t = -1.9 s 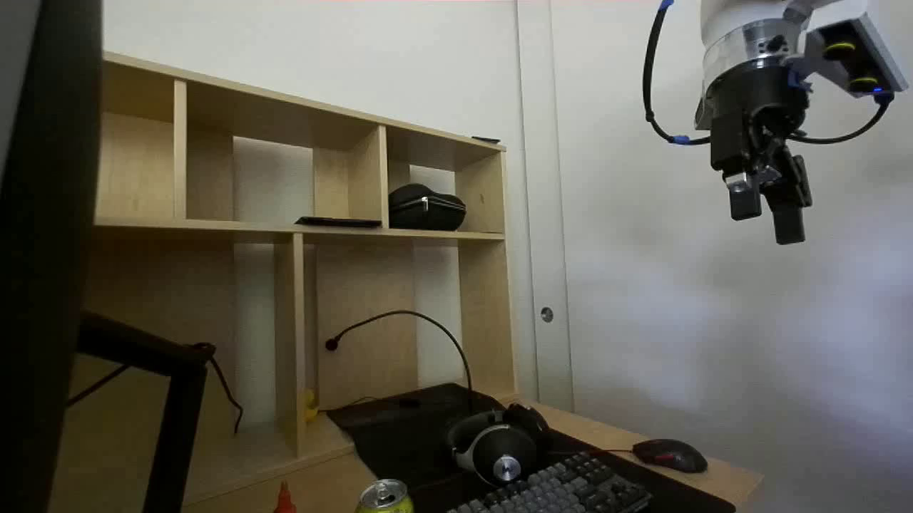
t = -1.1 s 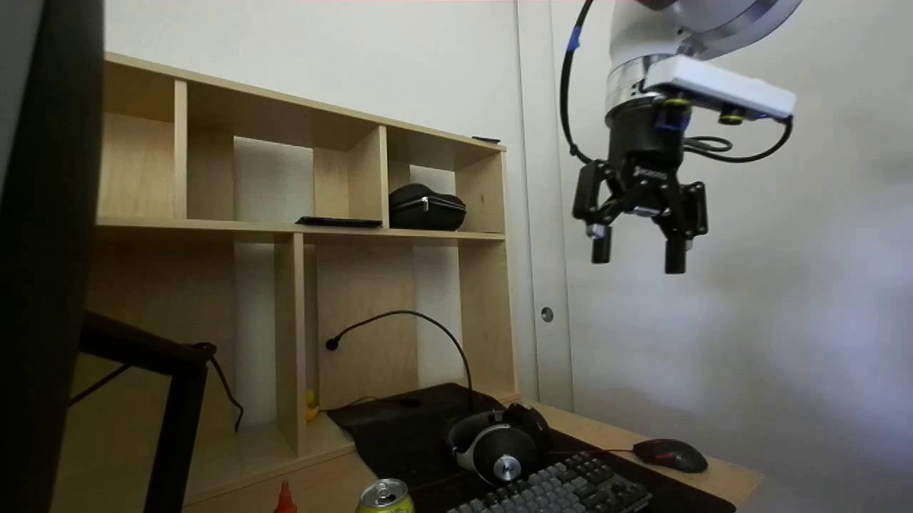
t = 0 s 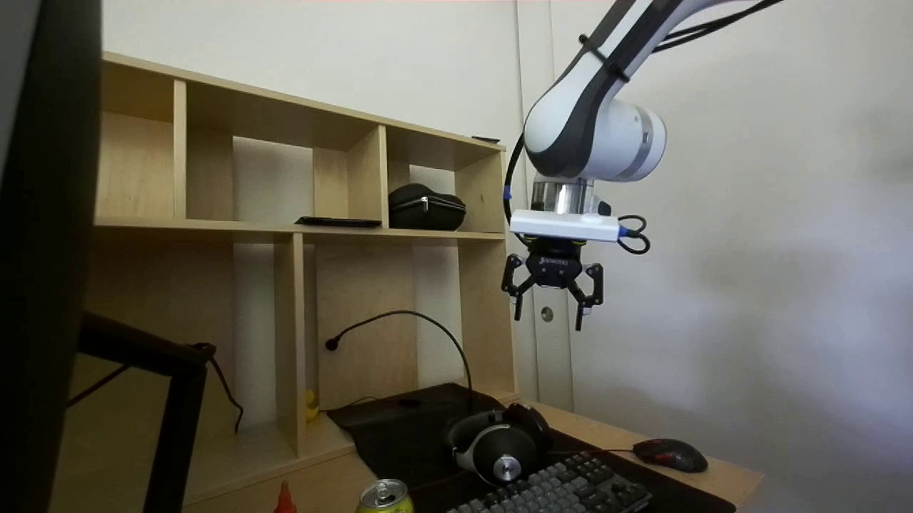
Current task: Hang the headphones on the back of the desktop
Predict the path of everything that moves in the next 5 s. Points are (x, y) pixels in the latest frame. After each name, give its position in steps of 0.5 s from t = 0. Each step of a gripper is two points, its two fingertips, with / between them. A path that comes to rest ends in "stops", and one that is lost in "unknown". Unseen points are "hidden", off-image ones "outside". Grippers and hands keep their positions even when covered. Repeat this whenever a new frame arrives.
black and silver headphones: (499, 443) (499, 443) (499, 443) (499, 443) (499, 443) (499, 443) (499, 443) (501, 444) (502, 444) (504, 441) (489, 408)
gripper: (574, 328)/(520, 319) (560, 329)/(514, 318) (524, 367)/(486, 353) (513, 375)/(478, 361) (498, 409)/(465, 395) (488, 416)/(458, 403) (486, 437)/(456, 424) (480, 452)/(456, 441) (468, 442)/(460, 438) (465, 436)/(459, 434) (442, 392)/(436, 390)

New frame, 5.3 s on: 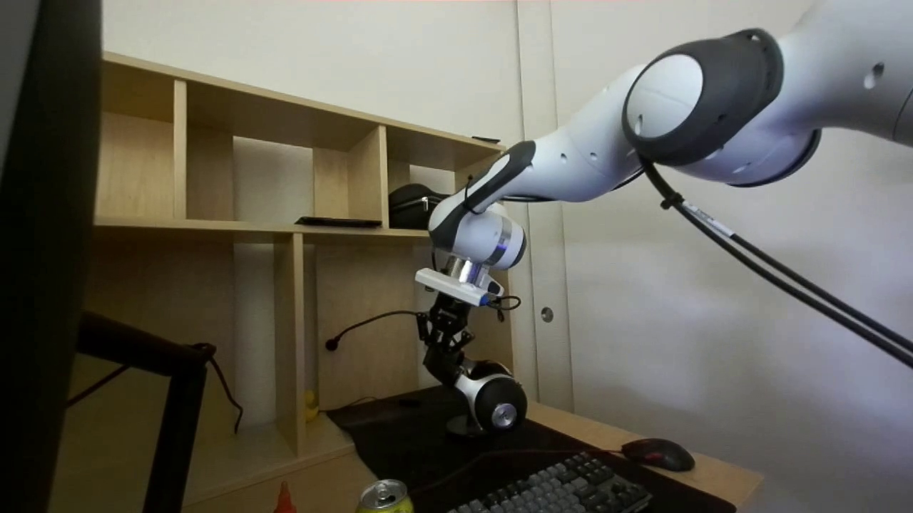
black and silver headphones: (481, 390) (484, 385) (449, 369) (430, 361) (411, 352) (400, 312) (386, 303) (350, 282) (306, 248) (252, 248) (231, 261)
gripper: (434, 369)/(428, 366) (436, 366)/(429, 363) (395, 351)/(387, 346) (380, 320)/(372, 315) (357, 322)/(349, 316) (353, 263)/(347, 253) (351, 270)/(345, 260) (302, 191)/(298, 178) (283, 169)/(280, 155) (234, 157)/(233, 143) (217, 176)/(217, 161)

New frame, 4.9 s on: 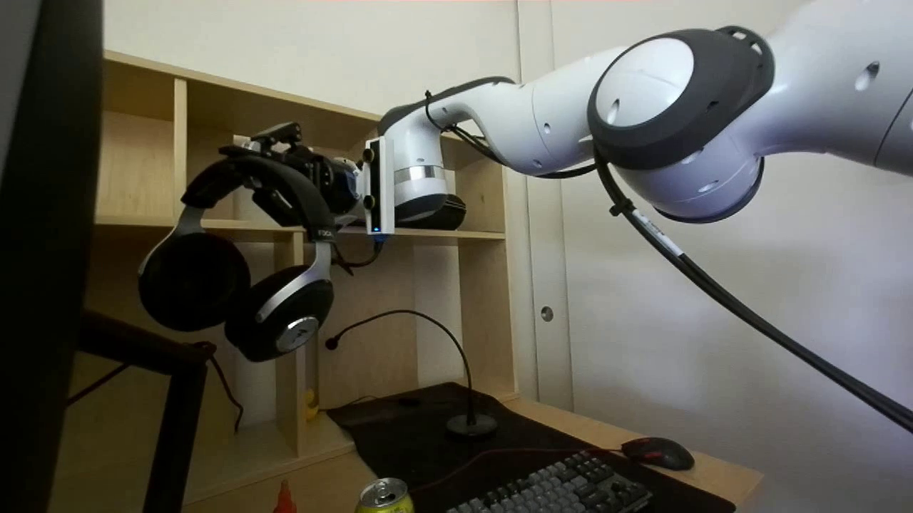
black and silver headphones: (240, 262) (175, 252) (164, 252) (151, 250) (133, 268) (121, 300) (122, 323) (113, 334) (105, 345) (100, 351) (100, 351)
gripper: (225, 173)/(225, 158) (161, 151)/(163, 137) (150, 156)/(152, 141) (137, 152)/(140, 137) (119, 174)/(121, 160) (92, 207)/(93, 192) (96, 247)/(95, 233) (89, 257)/(87, 243) (73, 262)/(71, 247) (63, 271)/(60, 257) (76, 267)/(74, 254)

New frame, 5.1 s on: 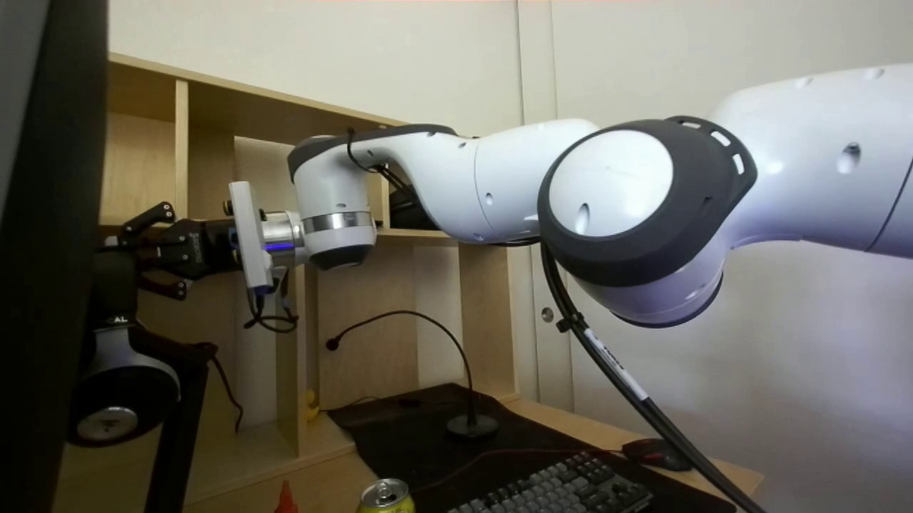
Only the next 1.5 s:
black and silver headphones: (100, 351) (108, 377) (109, 396) (133, 399)
gripper: (82, 273)/(80, 260) (94, 306)/(91, 294) (100, 322)/(98, 310) (122, 321)/(107, 277)

